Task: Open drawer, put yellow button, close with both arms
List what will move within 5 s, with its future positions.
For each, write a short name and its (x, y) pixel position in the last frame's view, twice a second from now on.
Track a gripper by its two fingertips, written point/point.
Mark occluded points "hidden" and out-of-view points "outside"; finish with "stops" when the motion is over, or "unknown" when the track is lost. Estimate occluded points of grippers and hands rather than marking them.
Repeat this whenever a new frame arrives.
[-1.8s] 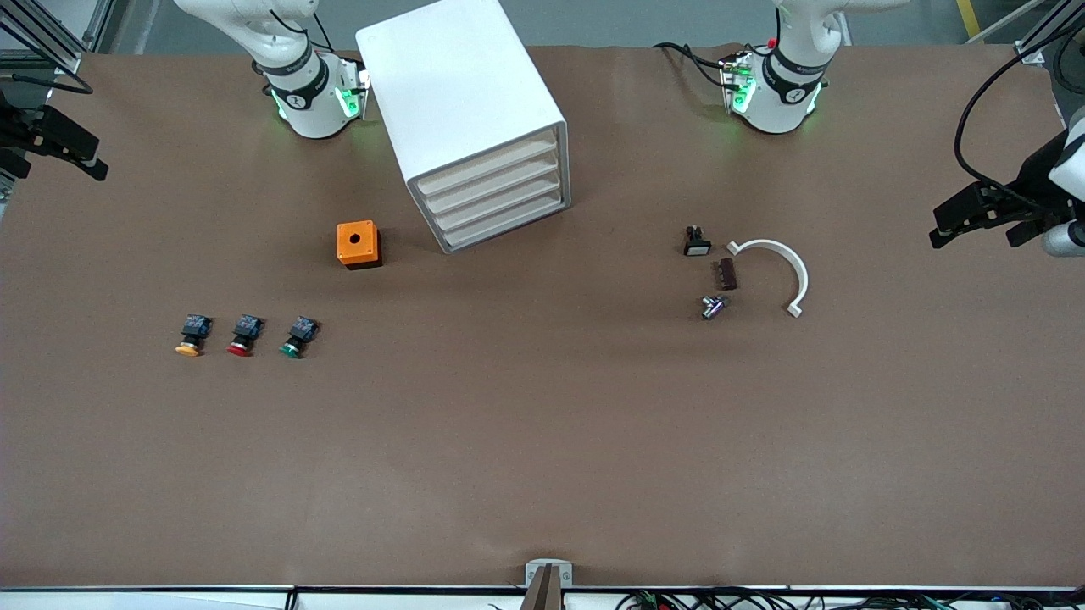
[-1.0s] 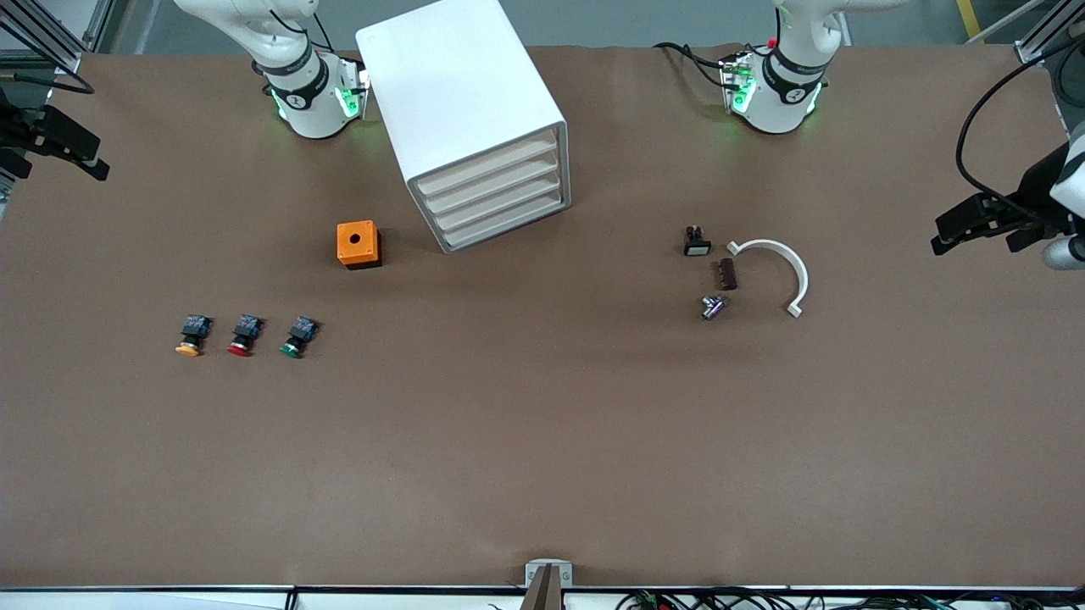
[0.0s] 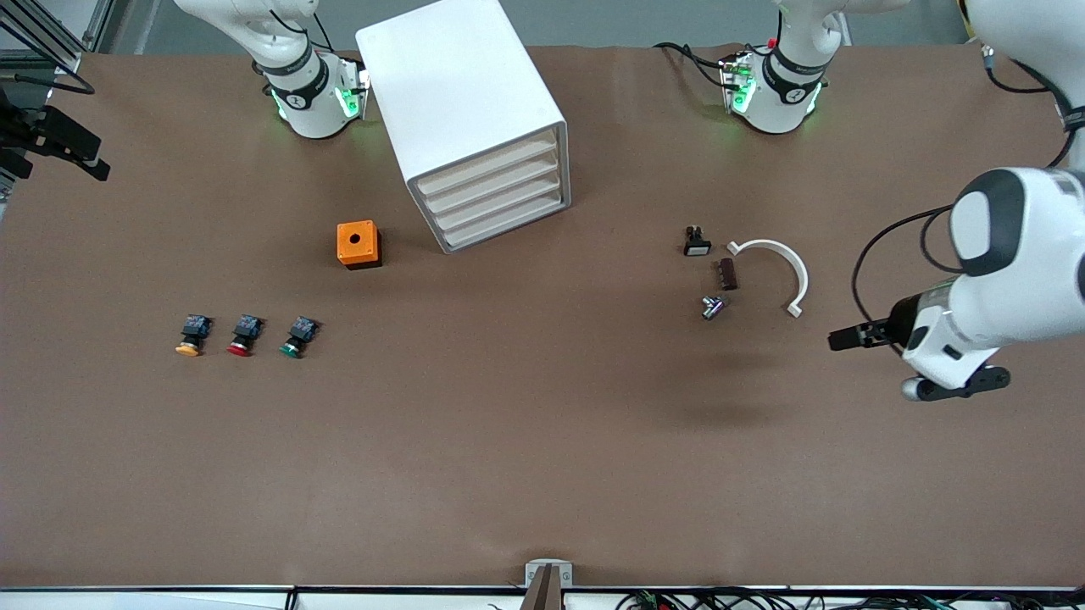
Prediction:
robot's left gripper: (833, 344)/(884, 335) (760, 350)/(807, 332) (679, 319)/(717, 289) (635, 289)/(665, 248) (612, 266)/(633, 221) (595, 241)/(607, 201) (569, 211)/(576, 175) (548, 184)/(550, 161) (531, 161)/(533, 143) (526, 150)/(527, 136) (525, 143)/(525, 139)
robot's right gripper: (32, 172)/(104, 174) (29, 172)/(101, 174) (29, 174)/(101, 176) (31, 177)/(103, 179) (47, 197)/(116, 199) (66, 223)/(131, 225) (57, 246)/(119, 252) (68, 290)/(121, 299) (134, 315)/(178, 324) (149, 326)/(191, 335) (157, 328)/(198, 336)

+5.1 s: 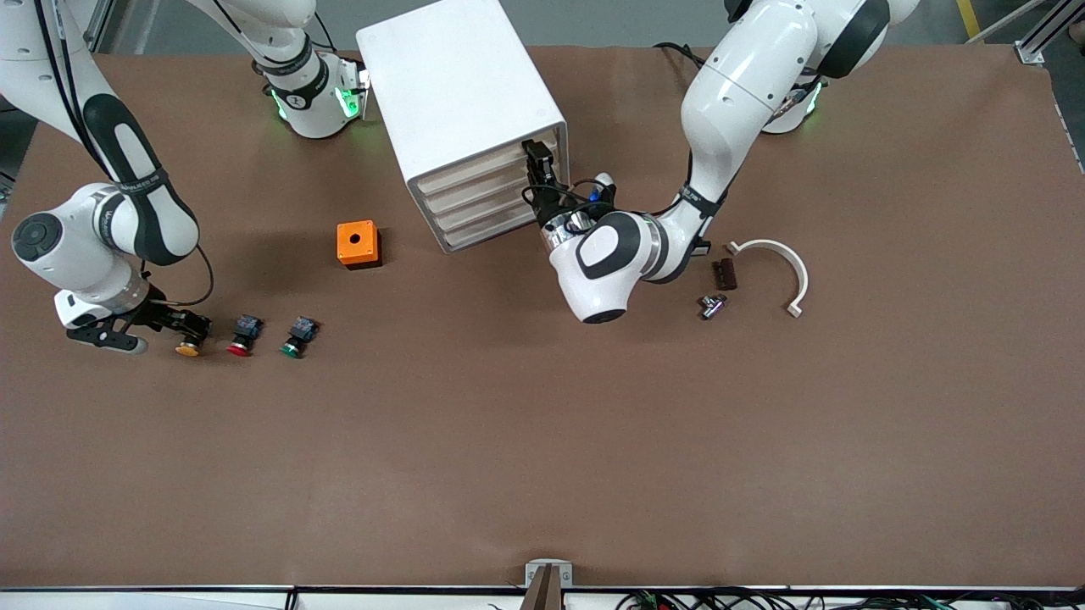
yellow push button: (192, 336) (192, 336) (188, 334) (193, 320) (253, 278) (322, 237) (410, 225) (498, 213) (522, 210) stops
white cabinet drawer: (463, 103) (466, 110) (476, 132) (492, 166) (499, 182) (504, 193) stops
robot's left gripper: (525, 143)/(525, 139) (527, 147)/(527, 144) (540, 166)/(540, 162) (554, 197)/(554, 193) (564, 217)/(565, 213) (567, 227)/(567, 222) (572, 252)/(574, 223) (567, 270)/(584, 227) (580, 294)/(607, 248) (592, 322)/(622, 279) (593, 334)/(627, 295)
robot's right gripper: (159, 328)/(200, 336) (166, 324)/(207, 332) (183, 327)/(200, 330) (188, 313)/(205, 317) (213, 264)/(231, 272) (332, 211)/(349, 226) (447, 179)/(460, 196) (518, 195)/(529, 213) (534, 185)/(545, 203) (535, 191)/(545, 209) (535, 185)/(556, 219)

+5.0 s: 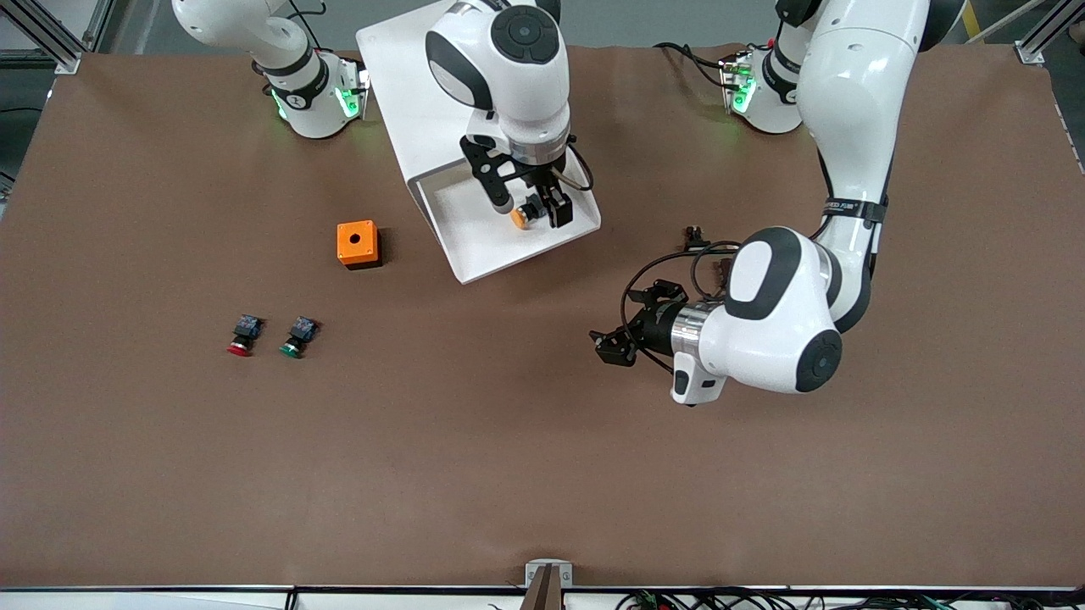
yellow push button: (529, 210) (532, 208) (532, 208) (531, 208) (528, 205) (524, 201) (519, 194) (511, 177) (507, 167) (500, 156) (497, 151)
white cabinet drawer: (504, 193) (504, 193) (504, 193) (504, 193) (502, 190) (499, 185) (495, 178) (487, 162) (483, 150) (477, 138) (470, 124)
robot's left gripper: (593, 334)/(627, 296) (600, 344)/(639, 310) (574, 338)/(619, 312) (542, 311)/(588, 287) (521, 282)/(567, 261) (512, 270)/(559, 251) (500, 257)/(547, 238) (489, 239)/(535, 222) (483, 229)/(528, 211) (474, 214)/(519, 197) (468, 204)/(512, 187)
robot's right gripper: (534, 185)/(556, 219) (453, 215)/(491, 254) (282, 233)/(337, 261) (123, 236)/(185, 249) (34, 229)/(96, 236) (39, 231)/(101, 236) (58, 237)/(123, 238) (45, 231)/(113, 230) (32, 200)/(102, 199) (26, 174)/(94, 175) (30, 176)/(99, 176)

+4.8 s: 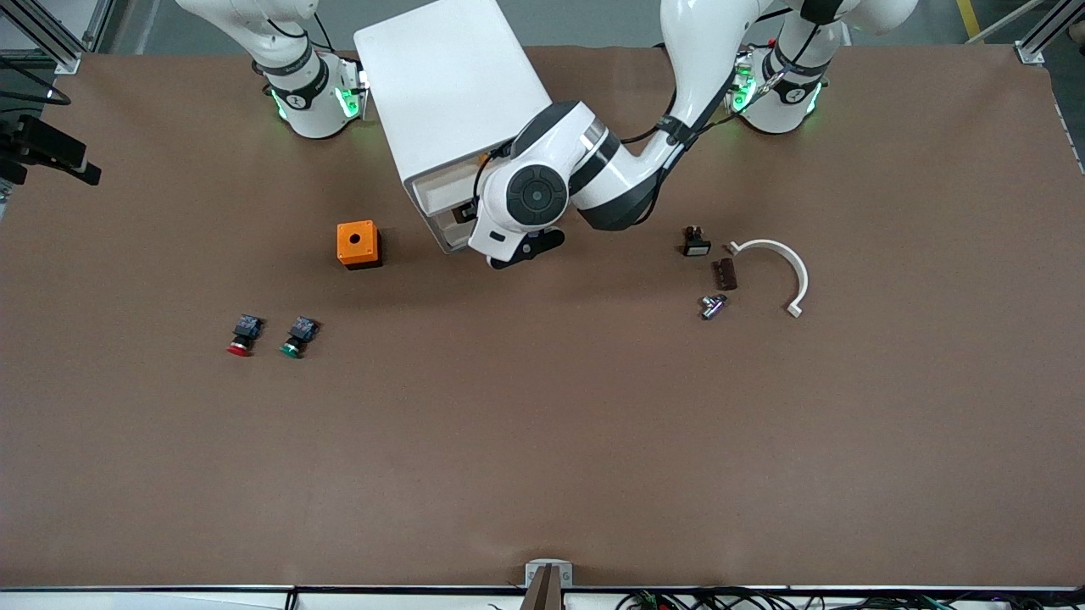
white cabinet drawer: (473, 130) (467, 114) (463, 105) stops
robot's left gripper: (468, 208)/(513, 191) (467, 195)/(512, 178) (467, 189)/(511, 172) (467, 188)/(511, 172) (470, 196)/(515, 178) (497, 232)/(542, 208) (550, 280)/(592, 249) (610, 311)/(650, 278) (654, 324)/(695, 290) (728, 294)/(779, 276) (804, 238)/(860, 234)
robot's right gripper: (27, 177)/(96, 177) (42, 173)/(111, 171) (19, 170)/(94, 171) (17, 167)/(93, 168) (26, 157)/(101, 157) stops

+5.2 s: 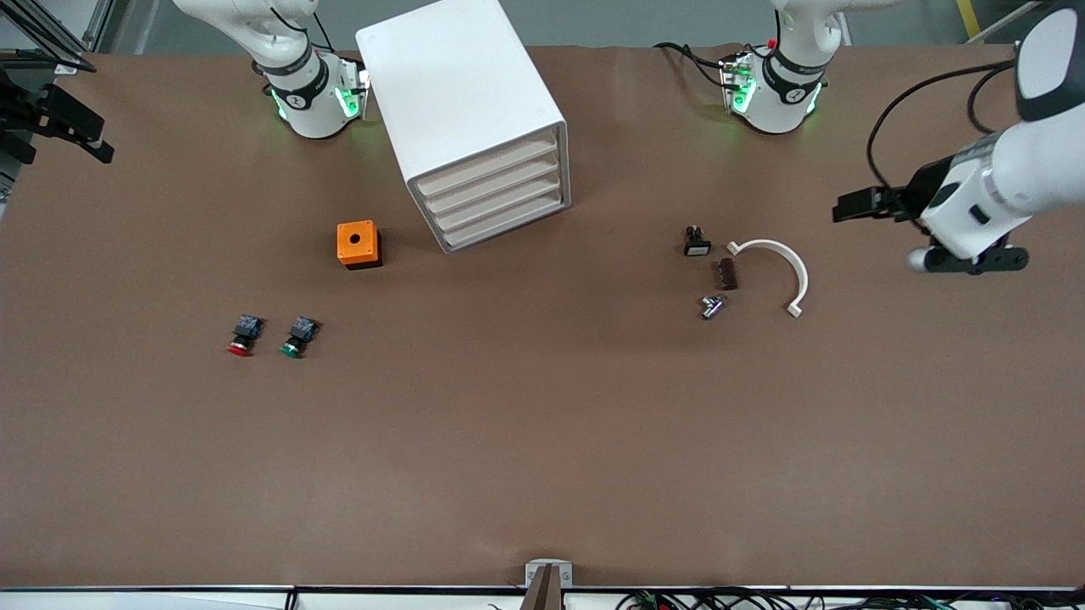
robot's left gripper: (834, 217)/(891, 216) (879, 195)/(941, 196) (915, 200)/(984, 201) (919, 212)/(988, 212) (920, 221)/(989, 221) (919, 220)/(991, 220) (923, 220)/(995, 220) (921, 217)/(996, 218) (927, 216)/(1002, 218) (934, 220)/(1009, 220) (939, 228)/(1012, 226)

